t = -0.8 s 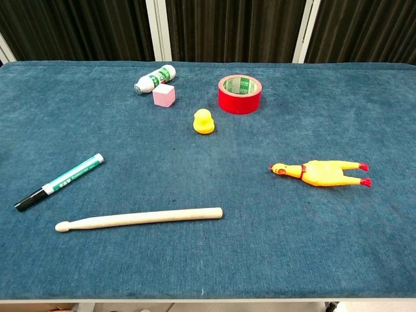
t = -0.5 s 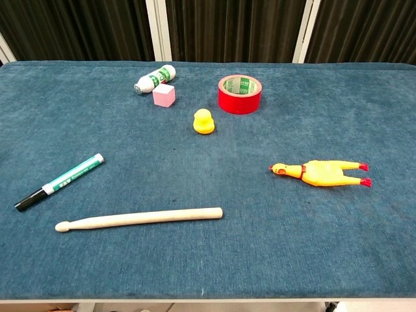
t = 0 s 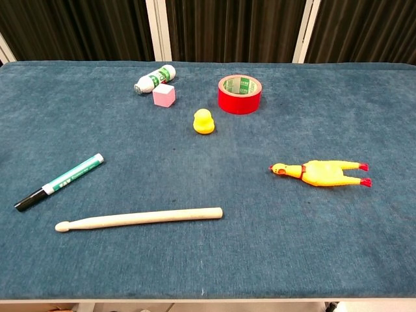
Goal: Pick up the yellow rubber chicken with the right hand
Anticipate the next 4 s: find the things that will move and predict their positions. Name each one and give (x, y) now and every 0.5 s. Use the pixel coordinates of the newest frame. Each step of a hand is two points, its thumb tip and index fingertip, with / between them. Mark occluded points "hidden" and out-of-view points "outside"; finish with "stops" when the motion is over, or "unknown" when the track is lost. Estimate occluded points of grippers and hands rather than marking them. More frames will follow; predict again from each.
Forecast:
yellow rubber chicken: (321, 173) (321, 173) (321, 173) (321, 173) (321, 173) (321, 173) (321, 172) (325, 164) (339, 138)
five-fingered robot hand: outside (414, 184)/(380, 105) (379, 185)/(350, 124) (346, 191)/(323, 145) (333, 192)/(314, 153) (319, 193)/(302, 157) (310, 183)/(302, 158) (307, 165)/(308, 151) (320, 135)/(324, 122)

